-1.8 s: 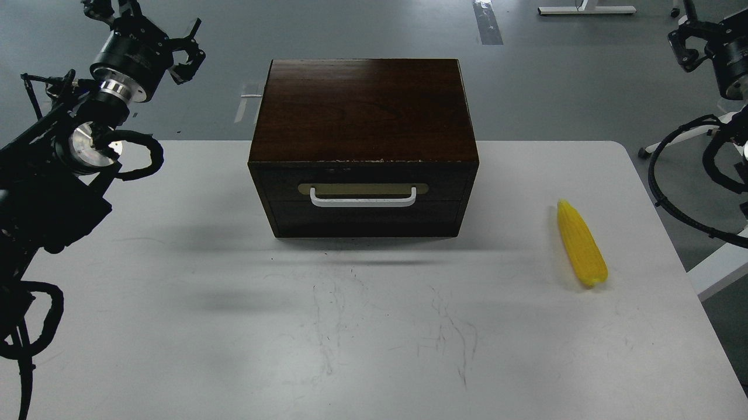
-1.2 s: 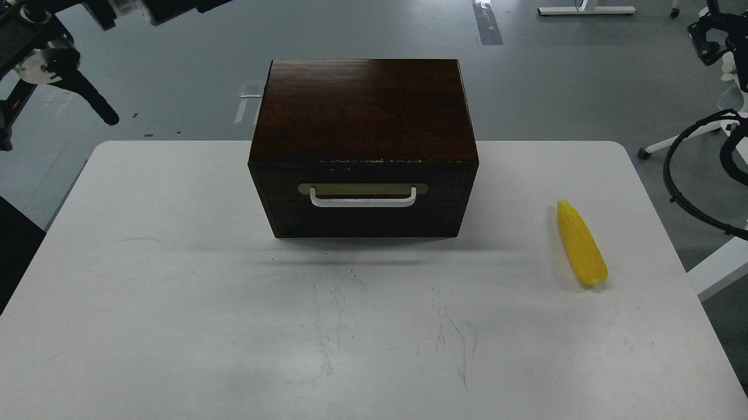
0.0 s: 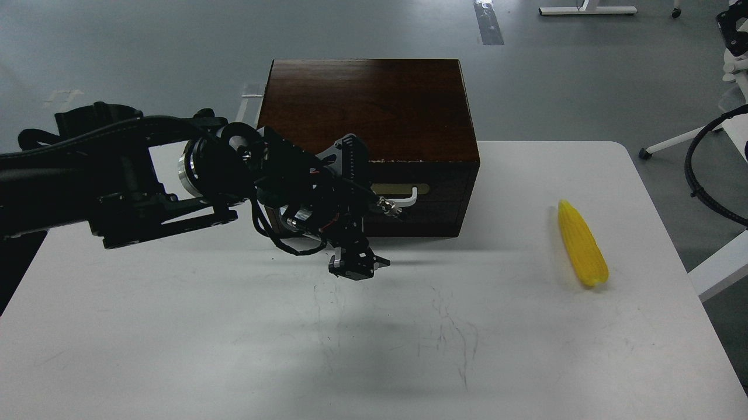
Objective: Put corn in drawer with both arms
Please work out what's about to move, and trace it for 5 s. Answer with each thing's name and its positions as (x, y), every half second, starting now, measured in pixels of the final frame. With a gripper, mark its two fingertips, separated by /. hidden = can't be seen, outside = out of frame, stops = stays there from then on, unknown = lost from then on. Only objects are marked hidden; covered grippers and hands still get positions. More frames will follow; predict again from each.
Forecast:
dark wooden drawer with white handle: (363, 190) (363, 190) (363, 190) (363, 190) (363, 195) (363, 201) (363, 206) (363, 210) (363, 212) stops
robot's left gripper: (380, 265)/(378, 216) (368, 253)/(364, 205) (357, 243)/(351, 198) (352, 249)/(345, 203) (351, 268)/(347, 221) (352, 285)/(350, 235) (357, 294)/(357, 242) (361, 304)/(363, 251) (366, 307)/(369, 252) (365, 312)/(370, 256) (367, 319)/(372, 262)

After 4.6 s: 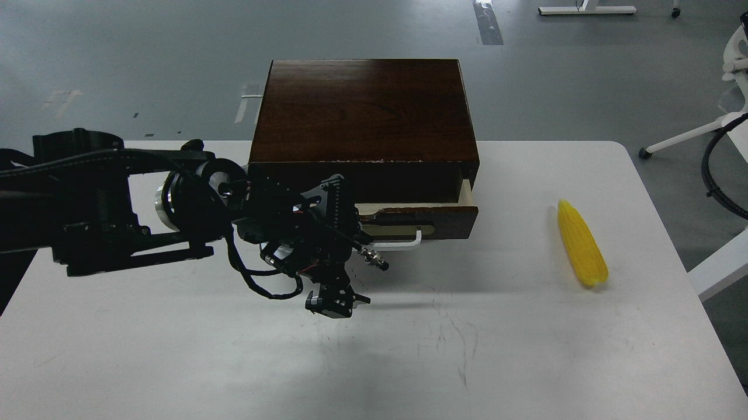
yellow corn cob: (582, 245) (582, 245) (582, 245) (582, 245) (582, 245) (582, 245) (582, 245) (582, 245) (581, 244) (555, 178) (473, 92)
robot's left gripper: (365, 313)/(370, 257) (367, 320)/(373, 264) (357, 325)/(363, 268) (360, 333)/(367, 273) (407, 282)/(398, 222) outside outside outside outside outside outside
robot's right gripper: outside outside outside outside outside outside/(728, 18) (610, 98)/(640, 123) (579, 219)/(617, 219) (566, 229)/(577, 228) (575, 167)/(575, 167) (459, 83)/(459, 83)

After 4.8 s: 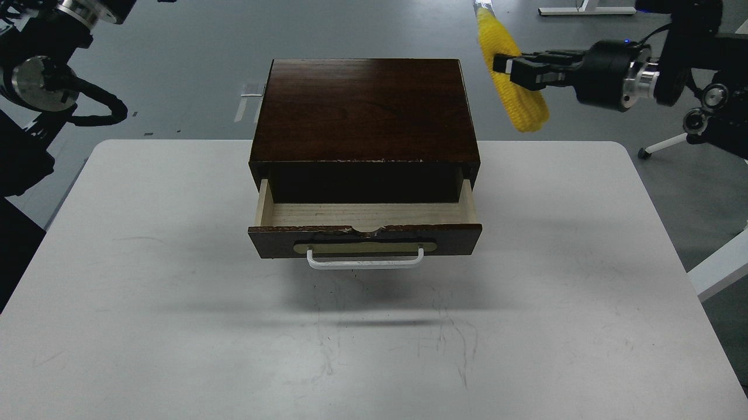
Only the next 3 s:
yellow corn cob: (512, 72) (388, 135) (391, 170) (388, 204) (386, 215) stops
robot's right gripper: (517, 60)/(517, 60) (378, 139)/(378, 139) (383, 202)/(390, 165) (386, 208)/(396, 158) outside outside outside

